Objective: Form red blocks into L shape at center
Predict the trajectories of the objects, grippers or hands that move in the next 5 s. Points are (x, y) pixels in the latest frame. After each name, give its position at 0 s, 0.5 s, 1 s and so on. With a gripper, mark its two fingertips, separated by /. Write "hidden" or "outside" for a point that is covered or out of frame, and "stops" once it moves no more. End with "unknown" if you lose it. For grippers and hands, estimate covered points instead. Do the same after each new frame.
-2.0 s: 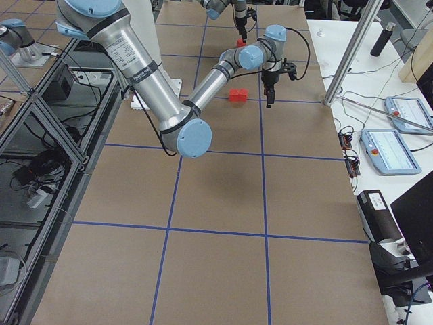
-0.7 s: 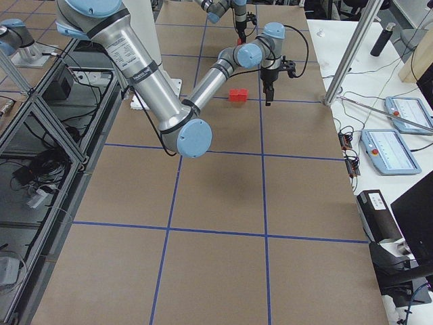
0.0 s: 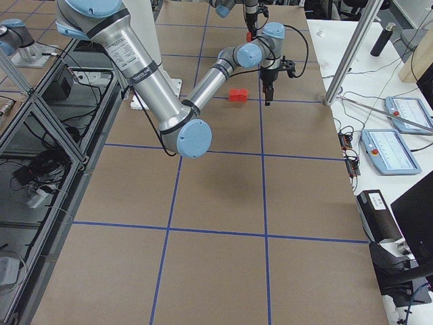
red cube block: (250, 37) (258, 33) hidden hidden hidden hidden hidden hidden hidden (245, 86) (244, 87)
robot's left gripper: (250, 36)/(252, 40) (259, 33)/(260, 38) (263, 33)/(260, 38) (265, 33)/(260, 37) (260, 42)/(254, 46) (260, 58)/(252, 61) (261, 69)/(253, 70) (258, 78)/(250, 79) (254, 84)/(246, 84) (249, 87)/(241, 87) (247, 89)/(239, 89)
robot's right gripper: (264, 93)/(267, 105) (263, 94)/(266, 106) (263, 95)/(266, 107) (263, 95)/(265, 107) (263, 96)/(265, 108) (263, 97)/(266, 110) (267, 104)/(270, 117) (269, 107)/(271, 121) stops

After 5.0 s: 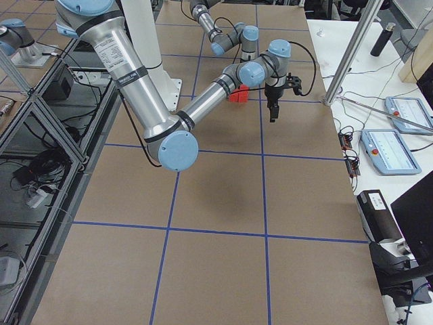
robot's left gripper: (247, 89)/(239, 89) (246, 89)/(238, 89) (245, 90)/(236, 90) (245, 90)/(236, 90) (246, 90)/(236, 90) (247, 89)/(237, 89) (252, 84)/(241, 85) (252, 80)/(242, 81) (258, 69)/(248, 70) (268, 49)/(256, 53) (268, 20)/(258, 26)
robot's right gripper: (269, 108)/(272, 121) (269, 108)/(272, 121) (270, 107)/(272, 121) (270, 107)/(272, 120) (270, 106)/(272, 120) (270, 106)/(272, 120) (270, 106)/(272, 119) (270, 106)/(272, 119) (270, 106)/(272, 119) (271, 107)/(274, 120) (276, 112)/(280, 127)

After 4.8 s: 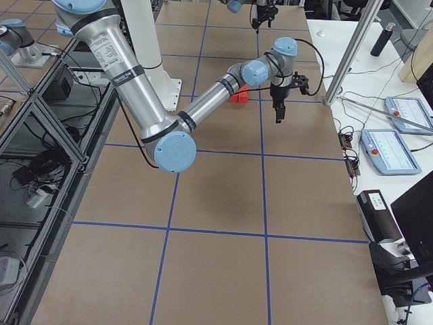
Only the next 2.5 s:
robot's left gripper: (268, 28)/(257, 33) (269, 5)/(260, 13) outside/(259, 6) (256, 0)/(252, 6) outside outside
robot's right gripper: (275, 108)/(278, 123) (277, 127)/(283, 143) (270, 154)/(275, 173) (263, 174)/(266, 195) (256, 186)/(256, 208) (246, 193)/(245, 215)

